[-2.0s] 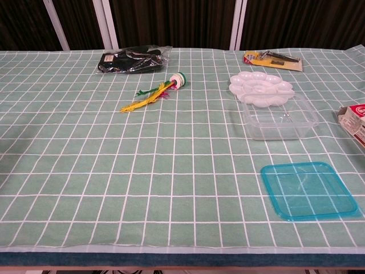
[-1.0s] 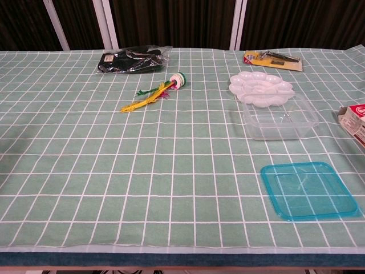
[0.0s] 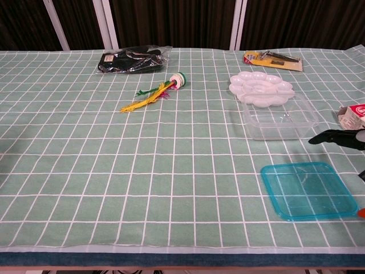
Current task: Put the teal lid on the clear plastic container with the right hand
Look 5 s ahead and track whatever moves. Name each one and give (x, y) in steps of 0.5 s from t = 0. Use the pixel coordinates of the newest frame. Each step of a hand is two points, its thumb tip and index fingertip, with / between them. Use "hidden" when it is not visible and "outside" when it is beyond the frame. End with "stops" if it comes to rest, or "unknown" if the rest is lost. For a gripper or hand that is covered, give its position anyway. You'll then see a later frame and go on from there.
teal plastic lid: (309, 190) (309, 190) (309, 190) (309, 190) (308, 190) (308, 190) (307, 189) (304, 184) (309, 174) (325, 140) (308, 99)
right robot hand: (358, 213)/(309, 142) (340, 219)/(294, 149) (326, 219)/(283, 151) (318, 219)/(276, 152) (317, 220)/(276, 154) (317, 221)/(276, 156) (315, 221)/(275, 155) (308, 215)/(273, 149) (315, 206)/(277, 137) (337, 173)/(294, 103) (318, 125)/(281, 69)

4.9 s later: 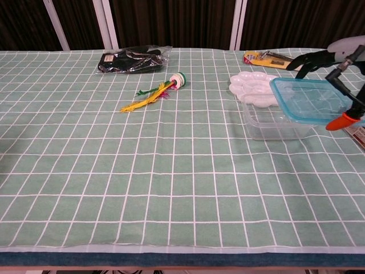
teal plastic lid: (315, 101) (281, 93) (277, 100) (279, 102) (278, 106) (277, 107) (277, 107) (278, 106) (279, 106) (283, 107) (283, 108)
right robot hand: (327, 128)/(287, 69) (283, 114)/(255, 68) (277, 120)/(251, 77) (280, 122)/(254, 77) (278, 126)/(252, 81) (278, 127)/(250, 82) (278, 128)/(251, 83) (279, 127)/(252, 82) (281, 126)/(253, 82) (284, 126)/(257, 82) (285, 128)/(258, 83)

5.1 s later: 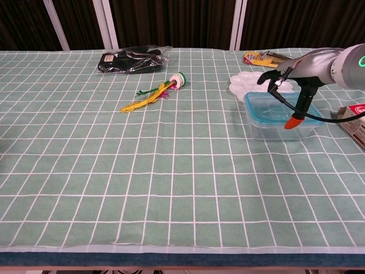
right robot hand: (285, 128)/(258, 83) (286, 128)/(259, 83) (288, 128)/(261, 85) (291, 122)/(265, 84) (294, 93)/(278, 76) (298, 83)/(294, 85) (300, 90)/(299, 93) (309, 109)/(308, 112) (311, 118)/(310, 120) (309, 117)/(309, 119) (301, 99)/(301, 101)

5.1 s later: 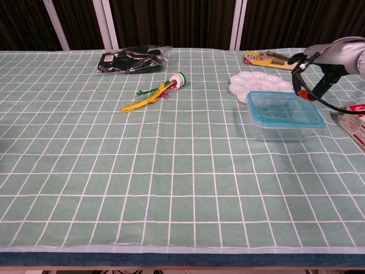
right robot hand: (298, 92)/(298, 95) (293, 96)/(293, 99) (292, 99)/(292, 101) (287, 100)/(286, 102) (270, 104)/(269, 106) (265, 118)/(264, 119) (267, 121)/(266, 123) (264, 123)/(264, 125) (264, 102)/(264, 104) (265, 95)/(264, 98) (257, 95)/(257, 97)

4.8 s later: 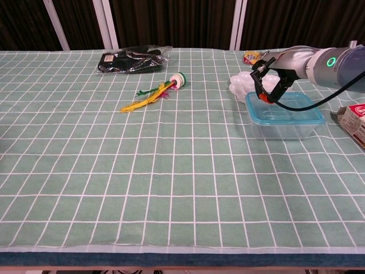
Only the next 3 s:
right robot hand: (259, 96)/(259, 98) (254, 94)/(254, 96) (253, 95)/(253, 98) (252, 98)/(252, 100) (250, 98)/(250, 100) (278, 69)/(277, 46) outside

